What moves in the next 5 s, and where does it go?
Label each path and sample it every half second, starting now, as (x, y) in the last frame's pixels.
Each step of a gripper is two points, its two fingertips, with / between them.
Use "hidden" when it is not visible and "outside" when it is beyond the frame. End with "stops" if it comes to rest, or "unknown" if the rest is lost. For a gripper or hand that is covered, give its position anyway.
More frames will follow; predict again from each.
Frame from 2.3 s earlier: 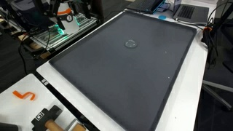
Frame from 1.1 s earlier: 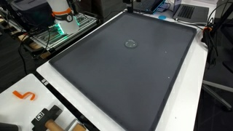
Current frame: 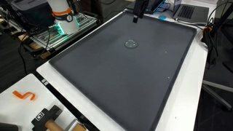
gripper: (135, 22)/(140, 18) (137, 26)/(141, 24) (141, 29)/(144, 27) (143, 28)/(147, 26) (144, 29)/(150, 24) (143, 33)/(151, 25) (143, 41)/(153, 30) (137, 46)/(148, 34) (134, 47)/(145, 35) (131, 47)/(141, 34) (127, 46)/(136, 32)

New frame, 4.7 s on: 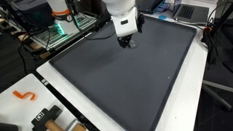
gripper: (129, 47)/(139, 33) (126, 45)/(135, 31) (127, 42)/(135, 28) (131, 37)/(138, 22) (132, 32)/(139, 19) (134, 26)/(140, 16) (134, 21)/(140, 13) (135, 20)/(141, 13) (133, 28)/(142, 22) (128, 37)/(140, 34) (125, 40)/(138, 37)

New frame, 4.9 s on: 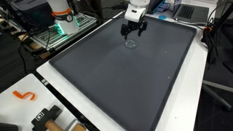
gripper: (126, 39)/(138, 36) (125, 42)/(137, 39) (125, 45)/(137, 42) (128, 46)/(135, 44) (131, 45)/(133, 44) (132, 45)/(133, 44) (132, 44)/(132, 44) (131, 44)/(132, 44) (128, 45)/(134, 43) (126, 44)/(137, 40) (127, 40)/(139, 35)

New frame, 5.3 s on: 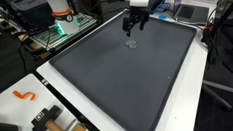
gripper: (129, 36)/(140, 30) (129, 33)/(142, 24) (126, 35)/(138, 24) (124, 42)/(133, 28) (123, 46)/(131, 32) (122, 48)/(129, 33) (123, 48)/(130, 34) (124, 49)/(132, 34) (129, 48)/(138, 33) (136, 40)/(144, 28) (139, 33)/(146, 25)

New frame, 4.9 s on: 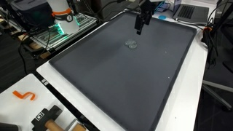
gripper: (139, 34)/(146, 25) (137, 28)/(143, 24) (138, 26)/(143, 23) (140, 27)/(143, 26) (141, 28)/(145, 28) (141, 29)/(145, 30) (142, 29)/(146, 30) (143, 29)/(147, 31) (144, 33)/(148, 33) (142, 39)/(149, 35) (138, 45)/(148, 39)

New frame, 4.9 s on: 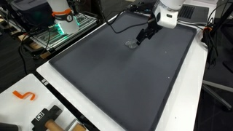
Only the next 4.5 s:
gripper: (138, 44)/(148, 39) (139, 49)/(150, 41) (137, 43)/(148, 34) (135, 29)/(147, 19) (133, 15)/(144, 5) (133, 13)/(144, 4) (134, 19)/(141, 8) (132, 29)/(133, 19) (133, 36)/(129, 26) (134, 41)/(130, 32)

